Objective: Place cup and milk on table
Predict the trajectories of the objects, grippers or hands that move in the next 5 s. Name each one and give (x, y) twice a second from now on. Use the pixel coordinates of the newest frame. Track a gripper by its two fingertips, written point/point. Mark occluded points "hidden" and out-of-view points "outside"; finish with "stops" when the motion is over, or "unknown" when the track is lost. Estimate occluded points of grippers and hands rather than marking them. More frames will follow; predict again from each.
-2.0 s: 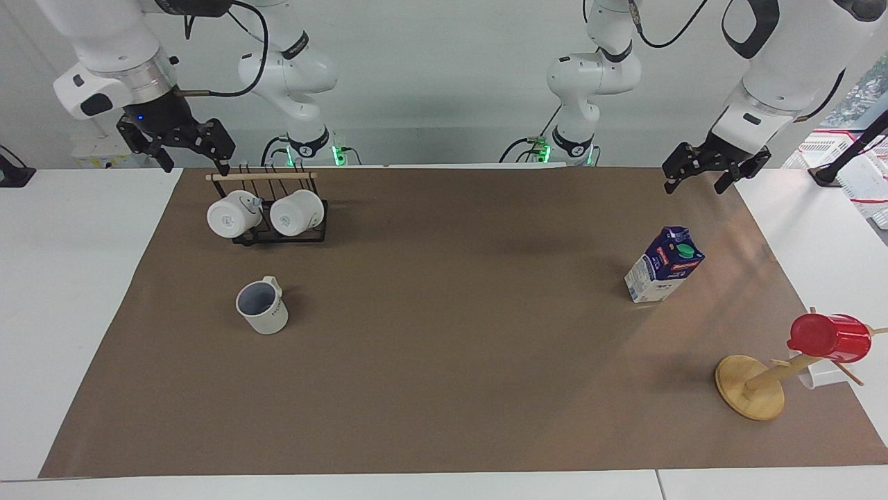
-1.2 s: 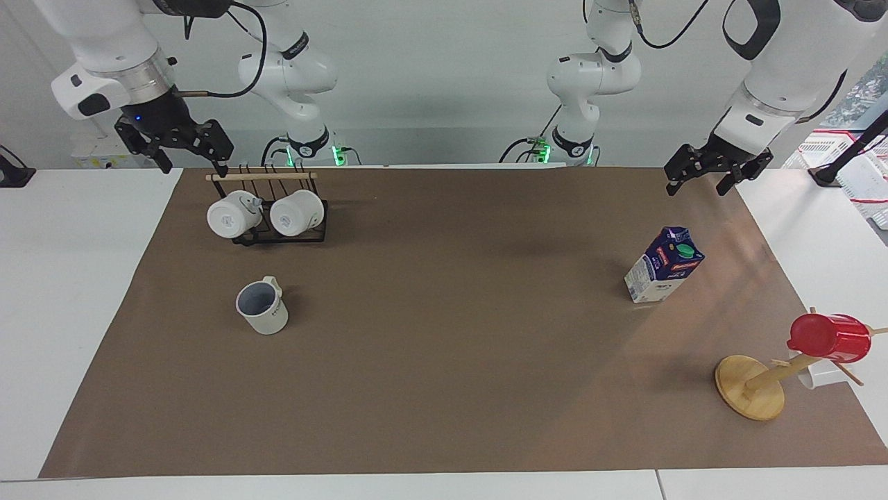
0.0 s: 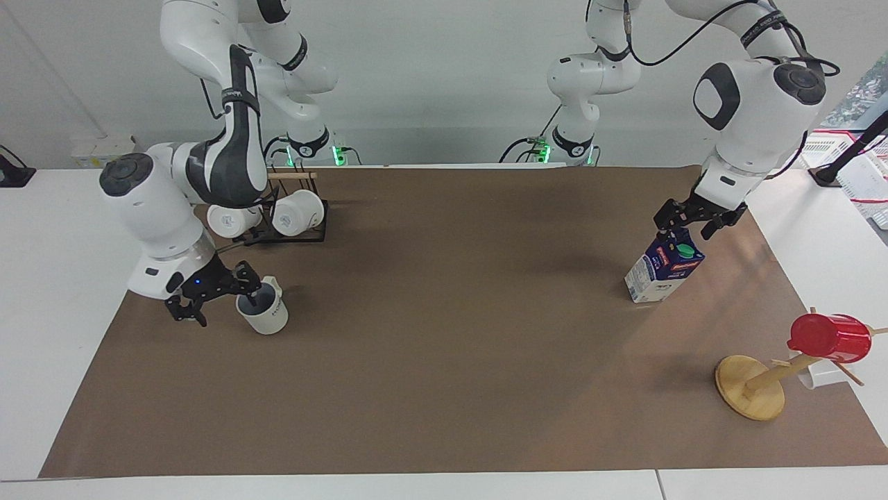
white cup: (262, 306) (262, 306) (262, 305) (273, 303) (352, 290) (420, 285) stops
blue and white milk carton: (663, 267) (663, 267) (663, 267) (666, 267) (676, 249) (676, 243) (679, 237) (685, 234) (656, 241) (567, 260) (495, 274)
robot's left gripper: (663, 239)/(704, 237) (662, 250)/(702, 247) (661, 254)/(698, 250) (674, 256)/(690, 254) (685, 229)/(702, 228) (683, 226)/(700, 225) (687, 218)/(704, 216) (696, 212)/(714, 210) (669, 218)/(687, 215) (552, 242)/(570, 239) (487, 258)/(504, 255)
robot's right gripper: (206, 322)/(252, 304) (221, 323)/(262, 301) (235, 322)/(256, 310) (247, 314)/(249, 313) (336, 299)/(338, 298) (405, 293)/(407, 292) (408, 296)/(410, 296) (387, 296)/(419, 290) (277, 269)/(325, 272) (197, 217)/(245, 225) (163, 174)/(214, 179)

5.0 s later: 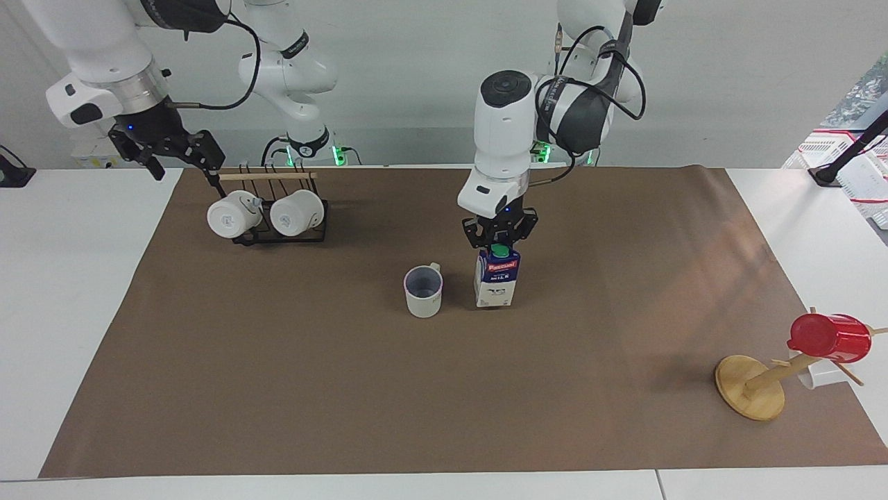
blue and white milk carton: (497, 274) (470, 276) stops
robot's left gripper: (489, 257)/(507, 254) (461, 259)/(478, 256) (462, 263)/(479, 259) (462, 264)/(482, 260) (459, 249)/(503, 241) (527, 240)/(571, 230) (604, 233)/(649, 229) (653, 207)/(700, 201) (684, 197)/(730, 191) stops

